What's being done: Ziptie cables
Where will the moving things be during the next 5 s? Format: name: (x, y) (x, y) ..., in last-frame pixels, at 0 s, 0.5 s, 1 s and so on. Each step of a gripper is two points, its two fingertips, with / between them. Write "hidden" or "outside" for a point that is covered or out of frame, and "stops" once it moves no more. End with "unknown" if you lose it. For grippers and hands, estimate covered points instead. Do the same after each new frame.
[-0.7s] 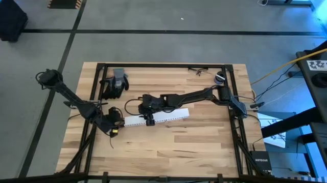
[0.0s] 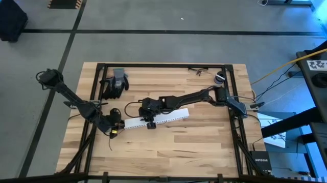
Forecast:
robot's left gripper: (125, 124)/(125, 128) (125, 122)/(126, 126) (126, 122)/(126, 126) (126, 122)/(126, 126) (122, 125)/(123, 131) (121, 119)/(121, 124) (132, 111)/(132, 115) (132, 97)/(132, 99) (126, 93)/(126, 94) (125, 105)/(125, 107) (127, 100)/(127, 102)
robot's right gripper: (141, 120)/(140, 117) (140, 119)/(140, 119) (138, 120)/(138, 120) (137, 118)/(137, 118) (142, 114)/(142, 114) (157, 108)/(157, 108) (167, 110)/(167, 110) (184, 96)/(184, 96) (190, 95)/(190, 95) (191, 96)/(191, 96) (194, 97)/(194, 97)

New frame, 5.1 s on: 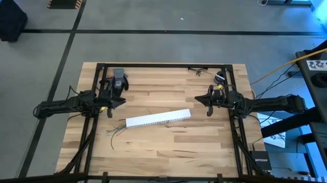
robot's right gripper: (194, 98)/(194, 98) (200, 96)/(200, 96) (199, 99)/(199, 99) (201, 98)/(201, 98) stops

